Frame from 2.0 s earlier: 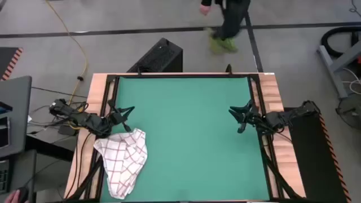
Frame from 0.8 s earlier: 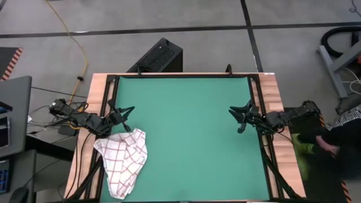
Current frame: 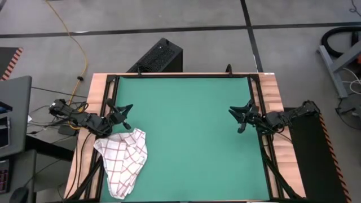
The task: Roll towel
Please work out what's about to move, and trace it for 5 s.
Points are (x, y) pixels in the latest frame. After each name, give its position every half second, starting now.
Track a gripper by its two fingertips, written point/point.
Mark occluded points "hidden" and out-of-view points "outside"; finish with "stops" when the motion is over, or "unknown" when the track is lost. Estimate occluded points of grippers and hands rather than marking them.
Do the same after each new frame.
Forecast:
robot's left gripper: (132, 104)/(132, 104) (133, 104)/(133, 104) (140, 130)/(140, 130) (140, 131)/(140, 131) (140, 124)/(140, 124) (139, 121)/(139, 122) (142, 127)/(142, 132) (135, 136)/(136, 141) (133, 142)/(133, 147) (136, 147)/(136, 152) (135, 144)/(136, 149)

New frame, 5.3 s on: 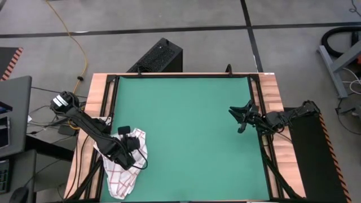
white towel with red checks: (122, 161) (144, 144) (166, 126) (171, 133) (172, 144) (170, 148) (170, 148) (170, 148) (169, 144) (169, 138) (174, 109)
robot's left gripper: (135, 142)/(135, 143) (151, 125)/(151, 125) (164, 101)/(164, 101) (176, 113)/(176, 113) (153, 143)/(153, 143) (153, 143)/(153, 143) (151, 143)/(151, 143) (151, 142)/(151, 142) (152, 140)/(152, 140) (154, 128)/(154, 128) (149, 83)/(149, 83)
robot's right gripper: (228, 111)/(229, 107) (228, 110)/(229, 107) (228, 113)/(228, 109) (220, 115)/(221, 111) (206, 122)/(206, 118) (183, 148)/(182, 143) (187, 158)/(184, 149) (187, 161)/(184, 152) (189, 158)/(188, 156) (184, 138)/(184, 138) (203, 76)/(204, 76)

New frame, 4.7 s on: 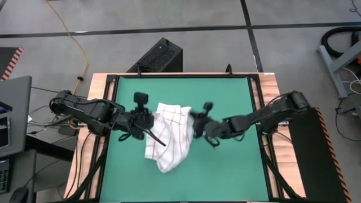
white towel with red checks: (169, 135) (178, 91) (181, 35) (180, 37) (179, 39) (177, 39) (175, 36) (172, 57) (175, 81) (177, 100) (178, 112)
robot's left gripper: (155, 111)/(155, 111) (147, 64)/(147, 64) outside outside (128, 2)/(128, 2) outside outside (127, 58)/(127, 58) (126, 84)/(126, 84) (143, 127)/(143, 127) (136, 162)/(136, 162)
robot's right gripper: (189, 111)/(189, 111) (212, 54)/(212, 54) (238, 1)/(239, 1) outside (230, 2)/(230, 1) outside outside (229, 50)/(229, 49) (216, 86)/(216, 86) (215, 116)/(216, 116) (225, 140)/(225, 140)

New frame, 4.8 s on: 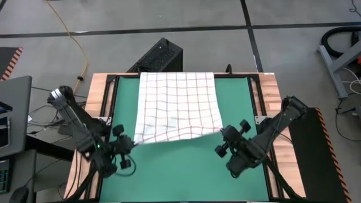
white towel with red checks: (178, 107) (178, 119) (177, 123) (176, 119) (176, 114) (177, 112) (177, 110) stops
robot's left gripper: (139, 146)/(139, 146) (135, 171)/(135, 171) (132, 170)/(132, 170) (133, 130)/(133, 130) (130, 104)/(130, 104) (133, 100)/(133, 100) (138, 98)/(138, 98) (137, 93)/(137, 93) (135, 89)/(135, 89) stops
robot's right gripper: (222, 131)/(222, 131) (224, 154)/(225, 154) (222, 155)/(222, 154) (215, 109)/(215, 109) (220, 88)/(220, 88) (220, 87)/(220, 86) (223, 84)/(224, 84) (222, 81)/(223, 81) (220, 77)/(220, 77) (221, 78)/(221, 77) (221, 79)/(222, 79)

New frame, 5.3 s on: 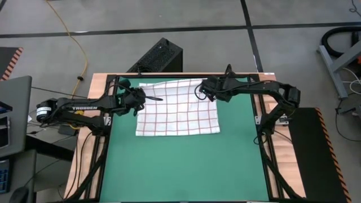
robot's left gripper: (137, 87)/(137, 87) (137, 87)/(137, 87) (137, 89)/(137, 89) (139, 86)/(139, 86) (139, 86)/(139, 86) (139, 85)/(141, 88) (146, 90)/(149, 94) (158, 107)/(158, 110) (160, 119)/(160, 121) (157, 120)/(157, 122) (161, 118)/(162, 121)
robot's right gripper: (221, 78)/(221, 78) (219, 77)/(219, 77) (216, 78)/(216, 78) (216, 80)/(216, 80) (211, 81)/(212, 80) (211, 81)/(214, 78) (211, 75)/(216, 70) (203, 108)/(205, 103) (206, 127)/(207, 121) (212, 139)/(213, 133) (210, 139)/(211, 133)

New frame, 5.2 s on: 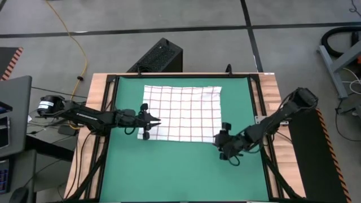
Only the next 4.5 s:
white towel with red checks: (181, 114) (181, 114) (181, 114) (181, 114) (179, 114) (176, 114) (172, 113) (170, 113) (164, 114) (161, 115)
robot's left gripper: (161, 120)/(161, 122) (162, 123)/(162, 125) (165, 122)/(166, 125) (172, 132)/(172, 132) (174, 134)/(174, 134) (174, 140)/(174, 140) (173, 140)/(173, 140) (173, 139)/(173, 139) (170, 138)/(170, 138) (150, 133)/(150, 133)
robot's right gripper: (212, 146)/(213, 138) (217, 145)/(218, 137) (219, 140)/(219, 139) (212, 136)/(212, 136) (204, 134)/(204, 134) (192, 125)/(192, 125) (177, 124)/(177, 124) (166, 122)/(166, 122) (156, 126)/(156, 126) (155, 126)/(155, 126)

